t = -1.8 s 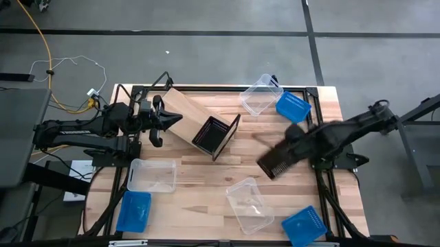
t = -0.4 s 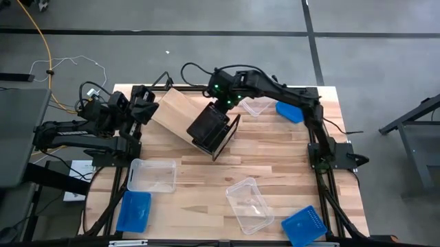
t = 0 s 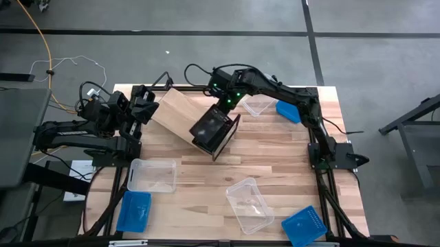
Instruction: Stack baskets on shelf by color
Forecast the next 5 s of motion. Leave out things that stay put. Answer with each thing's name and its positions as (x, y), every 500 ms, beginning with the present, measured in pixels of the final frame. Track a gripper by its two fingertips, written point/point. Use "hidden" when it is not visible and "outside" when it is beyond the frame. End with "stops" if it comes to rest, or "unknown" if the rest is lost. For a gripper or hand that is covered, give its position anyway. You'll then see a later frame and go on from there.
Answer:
robot's left gripper: (158, 103)/(158, 103) (158, 104)/(158, 104) (158, 104)/(158, 104) (159, 104)/(159, 104) (162, 106)/(162, 106) (164, 105)/(164, 105) (165, 105)/(165, 105) (166, 106)/(166, 106) (162, 104)/(162, 104) stops

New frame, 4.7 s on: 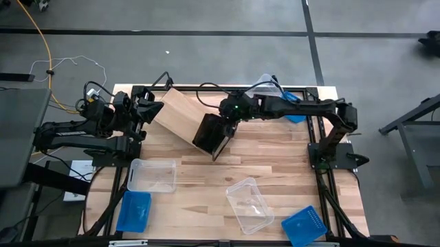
black plastic basket: (211, 133) (210, 129) (209, 124) (211, 117) (213, 115) (212, 124) (213, 130) (213, 133) stops
robot's right gripper: (218, 120)/(219, 116) (216, 122)/(217, 118) (215, 113)/(215, 112) (222, 106)/(222, 106) (222, 101)/(222, 101) (222, 114)/(222, 114) (221, 120)/(221, 120) (221, 121)/(221, 121) (219, 122)/(221, 119) (222, 115)/(224, 110) (237, 112)/(239, 106)

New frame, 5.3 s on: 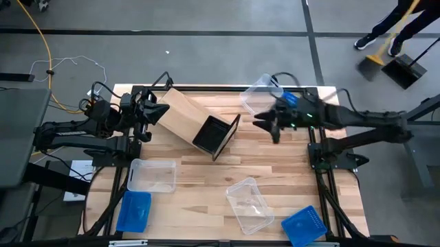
blue plastic basket: (293, 107) (293, 107) (293, 107) (293, 107) (293, 107) (293, 107) (295, 106) (298, 97) (280, 73) (230, 96) (220, 99)
robot's right gripper: (253, 122)/(254, 117) (260, 111)/(263, 107) (293, 107)/(300, 108) (300, 117)/(306, 120) (303, 117)/(308, 120) (301, 116)/(305, 120) (303, 117)/(303, 118) (313, 110)/(313, 110) (292, 74)/(292, 74) (244, 96)/(244, 96) (235, 91)/(235, 91)

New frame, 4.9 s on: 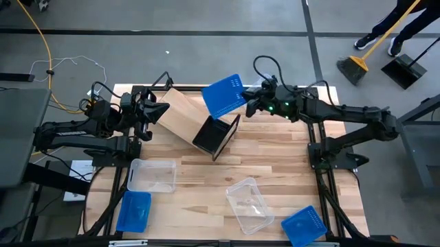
blue plastic basket: (225, 96) (201, 109) (188, 120) (189, 124) stops
robot's left gripper: (169, 104)/(169, 104) (166, 103)/(166, 103) (166, 103)/(166, 103) (166, 103)/(166, 103) (167, 103)/(167, 103) (169, 105)/(169, 105) (169, 105)/(169, 105) (177, 106)/(177, 106) (179, 107)/(179, 107) (180, 105)/(180, 107) (194, 107)/(195, 116)
robot's right gripper: (240, 92)/(240, 92) (211, 99)/(211, 99) (199, 111)/(199, 111) (200, 114)/(200, 114) (200, 115)/(203, 111) (224, 111)/(228, 104) (259, 120)/(262, 115) (267, 120)/(268, 114) (265, 124)/(266, 118) stops

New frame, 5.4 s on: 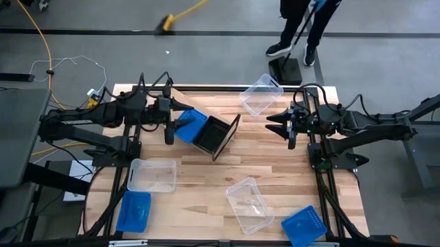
blue plastic basket: (134, 211) (134, 211) (134, 211) (134, 211) (134, 211) (134, 211) (134, 211) (134, 211) (134, 214) (159, 178) (179, 129)
robot's left gripper: (194, 108)/(195, 119) (185, 138)/(184, 148) (158, 184)/(151, 193) (149, 199)/(142, 206) (148, 195)/(143, 204) (149, 188)/(144, 196) (147, 190)/(143, 198) (147, 192)/(143, 200) (147, 198)/(146, 199) (166, 167)/(165, 167) (190, 102)/(190, 102)

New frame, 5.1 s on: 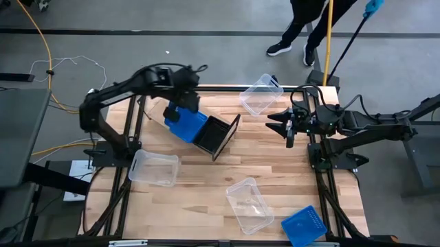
robot's left gripper: (191, 101)/(191, 101) (197, 110)/(197, 110) (197, 115)/(197, 115) (198, 116)/(197, 116) (201, 115)/(198, 118) (207, 111)/(206, 113) (206, 98)/(206, 98) (205, 99)/(205, 99) (205, 98)/(205, 98) (205, 98)/(205, 98) (203, 108)/(203, 108)

